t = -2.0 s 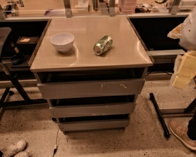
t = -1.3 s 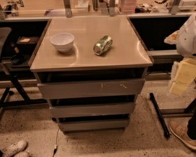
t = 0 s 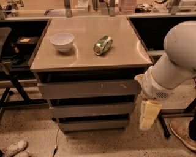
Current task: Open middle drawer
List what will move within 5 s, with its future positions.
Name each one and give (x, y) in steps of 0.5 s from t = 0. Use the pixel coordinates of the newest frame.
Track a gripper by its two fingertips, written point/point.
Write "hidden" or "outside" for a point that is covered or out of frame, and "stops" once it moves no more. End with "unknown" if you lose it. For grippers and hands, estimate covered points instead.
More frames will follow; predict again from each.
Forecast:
robot gripper: (135, 78)/(144, 128) (124, 92)/(130, 136) (120, 96)/(125, 139) (117, 101)/(118, 141) (113, 105)/(112, 140) (112, 106)/(109, 138) (112, 106)/(109, 139) (111, 104)/(106, 133) (110, 103)/(105, 129) (109, 102)/(104, 127) (108, 104)/(102, 128)

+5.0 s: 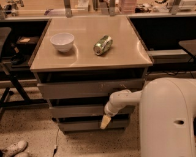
gray wooden drawer: (92, 107) (93, 109) (93, 110) (93, 113) (93, 117) (93, 119) (93, 121) (93, 122) (94, 124) (94, 126) (94, 128)
robot gripper: (108, 104)/(102, 128) (109, 106)/(103, 130) (109, 107)/(104, 131) (110, 113)/(105, 140) (111, 120)/(108, 151) (112, 124)/(110, 155) (113, 127)/(112, 156) (115, 130)/(115, 156) (118, 134)/(120, 156) (124, 139)/(126, 156) (126, 141)/(129, 156)

